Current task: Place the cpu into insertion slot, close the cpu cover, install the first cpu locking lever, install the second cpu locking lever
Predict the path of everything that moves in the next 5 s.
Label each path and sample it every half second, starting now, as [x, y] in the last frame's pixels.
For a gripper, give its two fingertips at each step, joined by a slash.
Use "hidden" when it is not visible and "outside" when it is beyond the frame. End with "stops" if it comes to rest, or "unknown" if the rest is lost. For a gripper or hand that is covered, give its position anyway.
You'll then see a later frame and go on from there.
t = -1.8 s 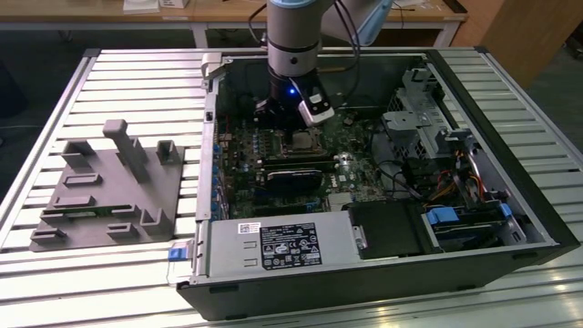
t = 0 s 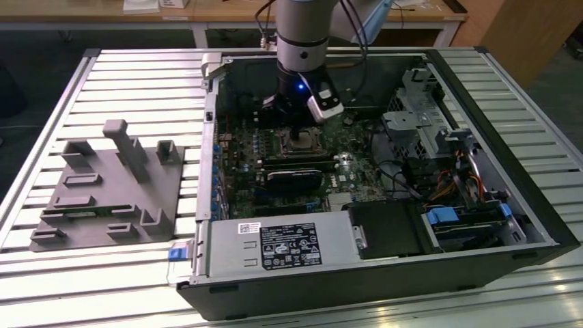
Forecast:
gripper: [296, 141]/[295, 141] [302, 141]/[301, 141] [302, 139]/[302, 139] [303, 136]/[302, 136] [303, 133]/[303, 133] [303, 132]/[303, 132] [303, 132]/[303, 132] [302, 132]/[302, 132] [299, 132]/[299, 132] [295, 132]/[295, 132] [290, 132]/[289, 132]

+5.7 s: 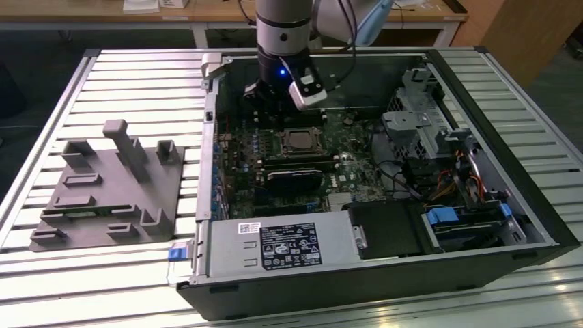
metal cpu locking lever: [268, 120] [267, 121] [267, 121] [277, 121] [288, 122] [296, 122] stops
gripper: [280, 133]/[280, 133] [275, 132]/[275, 132] [271, 130]/[271, 130] [268, 125]/[268, 125] [267, 120]/[267, 120] [267, 118]/[267, 118] [273, 118]/[272, 118] [283, 118]/[283, 118] [294, 118]/[294, 118] [299, 119]/[299, 119] [300, 121]/[300, 121]

